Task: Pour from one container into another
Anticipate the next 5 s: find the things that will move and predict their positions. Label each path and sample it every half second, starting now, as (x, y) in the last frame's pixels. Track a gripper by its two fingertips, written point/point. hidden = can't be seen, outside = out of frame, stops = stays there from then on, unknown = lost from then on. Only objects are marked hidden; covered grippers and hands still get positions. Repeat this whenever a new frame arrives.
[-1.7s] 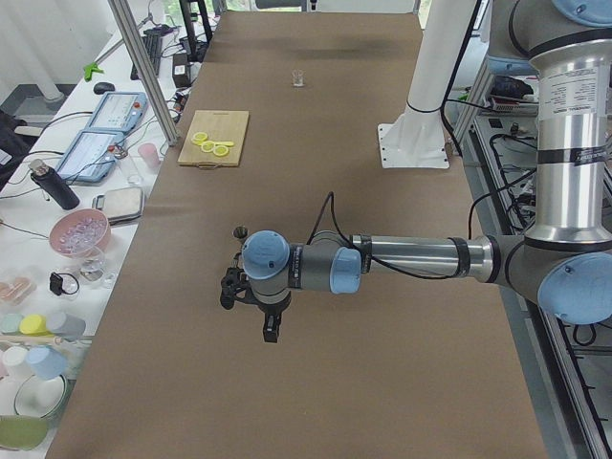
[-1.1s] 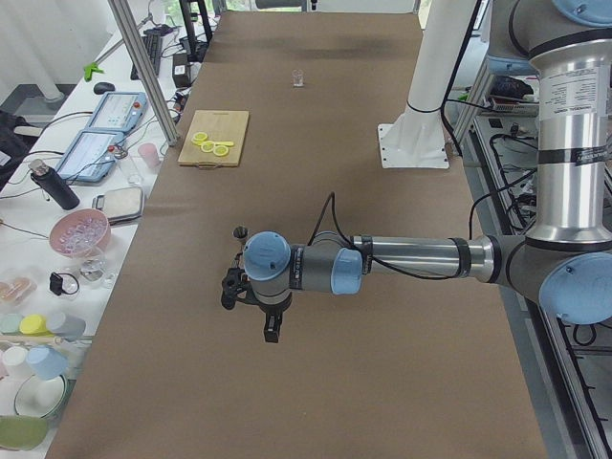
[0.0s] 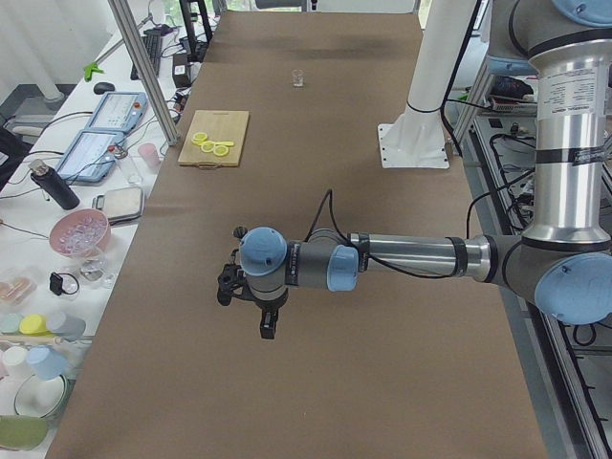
robot's left gripper: (272, 330)/(277, 295) (258, 320)/(265, 286) (245, 314)/(251, 281) (233, 295)/(239, 264) (231, 270)/(234, 242) (235, 254)/(234, 228) (237, 249)/(235, 223) (246, 232)/(246, 208) (259, 230)/(259, 208) (259, 235)/(258, 213) (254, 241)/(253, 219)
robot's right gripper: (316, 12)/(315, 5) (315, 12)/(314, 4) (315, 12)/(314, 4) (315, 12)/(314, 4) (315, 12)/(314, 4) (314, 11)/(313, 3) (313, 9)/(311, 1) (313, 9)/(311, 1) (313, 18)/(309, 11) (314, 25)/(308, 19) (314, 30)/(306, 24)

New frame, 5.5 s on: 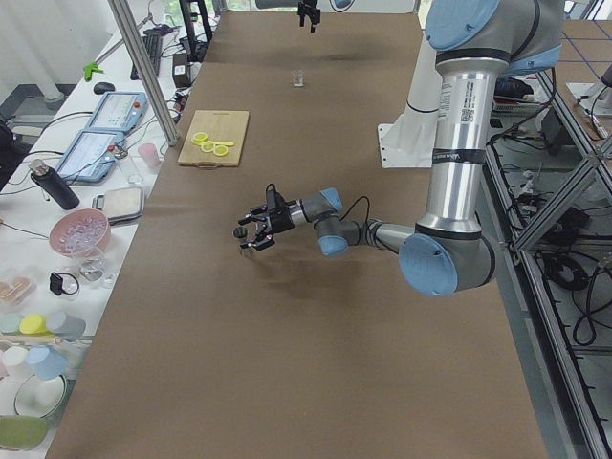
steel jigger: (243, 242) (243, 242) (243, 242) (243, 242) (243, 242) (243, 242) (243, 242) (243, 242) (243, 240) (244, 233) (245, 223)
robot's left gripper: (241, 245)/(240, 224) (234, 247)/(233, 227) (231, 244)/(229, 223) (232, 248)/(229, 227) (238, 249)/(235, 228) (240, 250)/(237, 231) (240, 251)/(238, 235) (240, 249)/(238, 238) (239, 245)/(238, 241) (239, 242)/(239, 237) (241, 232)/(240, 227)
robot's right gripper: (314, 35)/(304, 29) (312, 39)/(301, 34) (313, 46)/(301, 42) (311, 57)/(300, 52) (308, 68)/(296, 63) (310, 76)/(298, 71) (310, 82)/(297, 76) (309, 84)/(296, 78) (306, 84)/(293, 78) stops

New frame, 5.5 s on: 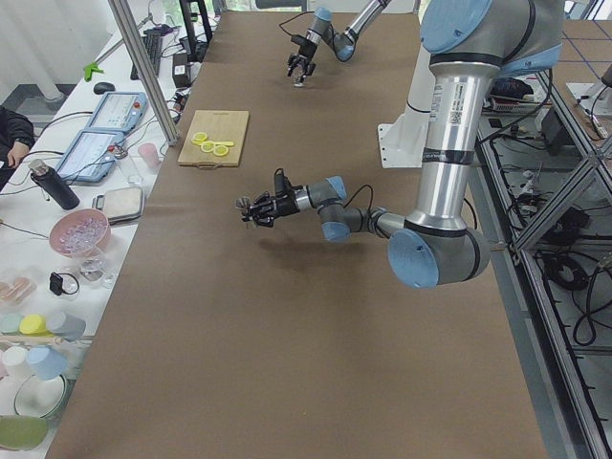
steel jigger: (247, 213) (255, 190) (263, 167) (273, 145) (284, 130) (297, 117) (301, 113) stops
small clear glass cup: (297, 78) (297, 78) (297, 78) (297, 78) (293, 74) (286, 68) (289, 65) (293, 62) (298, 59) (304, 60) (308, 66)
robot's left gripper: (244, 217)/(244, 213) (251, 196)/(253, 192) (260, 167)/(262, 164) (267, 152)/(270, 149) (287, 124)/(291, 123) (298, 117)/(303, 117) (299, 111)/(303, 111) stops
robot's right gripper: (301, 84)/(291, 79) (302, 84)/(292, 79) (302, 85)/(293, 80) (301, 85)/(294, 81) (303, 84)/(296, 81) (292, 76)/(285, 74) (289, 68)/(281, 65) (297, 65)/(290, 62) (305, 66)/(297, 63) (310, 68)/(302, 64) (317, 75)/(309, 71)

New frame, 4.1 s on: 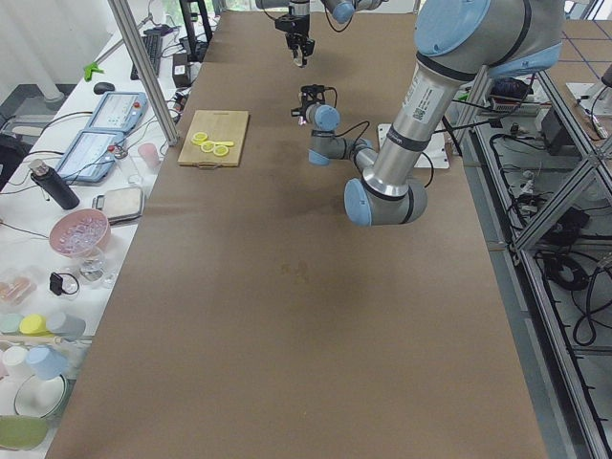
small clear glass cup: (299, 58) (305, 61) (308, 68) (308, 74) (307, 78) stops
robot's right gripper: (305, 67)/(297, 64) (312, 69)/(303, 66) (318, 77)/(310, 73) (316, 83)/(308, 80) (313, 88)/(304, 84) stops

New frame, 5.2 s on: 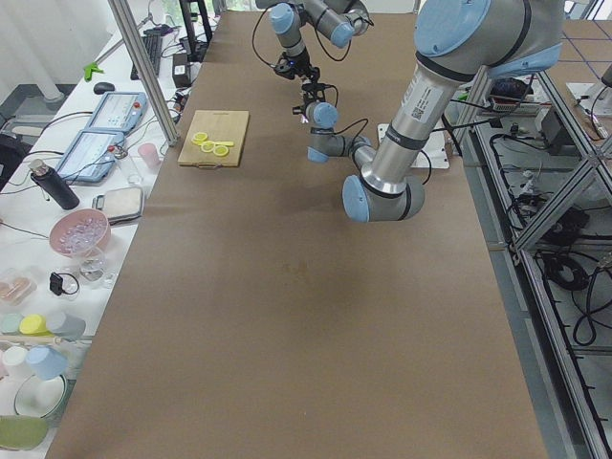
steel jigger: (305, 108) (305, 107) (305, 106) (305, 103) (307, 106) (310, 111) (312, 117) (305, 125) (298, 133) (287, 144) (276, 157)
small clear glass cup: (309, 82) (310, 77) (307, 72) (303, 65) (300, 58) (297, 51) (295, 47) (296, 50) (297, 52) stops
robot's left gripper: (303, 109)/(308, 109) (303, 109)/(308, 109) (304, 108)/(308, 108) (304, 104)/(309, 104) (303, 102)/(308, 102) (305, 105)/(310, 105) (310, 117)/(315, 116) (312, 127)/(317, 126) (294, 137)/(298, 135) (273, 151)/(276, 148) (263, 162)/(265, 159)
robot's right gripper: (317, 88)/(308, 84) (317, 84)/(308, 81) (317, 80)/(308, 77) (310, 74)/(301, 71) (304, 67)/(295, 64) (300, 56)/(292, 52) (301, 55)/(293, 51) (301, 59)/(294, 56) stops

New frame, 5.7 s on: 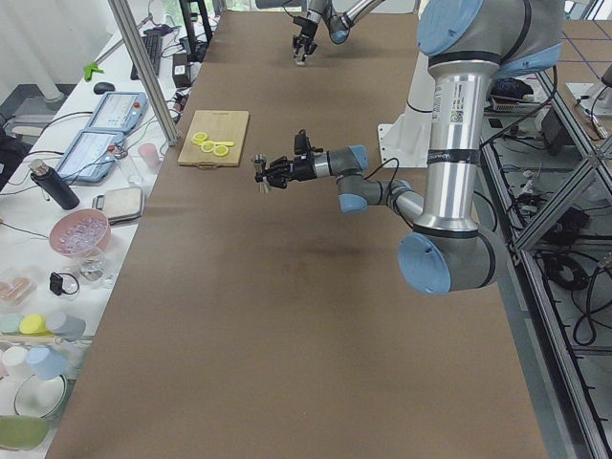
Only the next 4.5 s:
steel jigger: (261, 174) (256, 186) (252, 198) (248, 206) (244, 212) (240, 218) (239, 221) stops
robot's left gripper: (256, 179)/(257, 175) (255, 196)/(254, 191) (250, 205)/(249, 201) (240, 213)/(238, 209) (238, 221)/(237, 217) (236, 225)/(235, 221) (235, 227)/(234, 223) (235, 229)/(233, 224) (237, 233)/(233, 222) (241, 232)/(234, 214)
robot's right gripper: (304, 64)/(297, 60) (307, 63)/(296, 58) (312, 61)/(299, 56) (315, 51)/(302, 47) (315, 46)/(304, 43) (312, 40)/(306, 37) (314, 30)/(311, 23) (317, 13)/(316, 3) (317, 5)/outside (315, 4)/outside

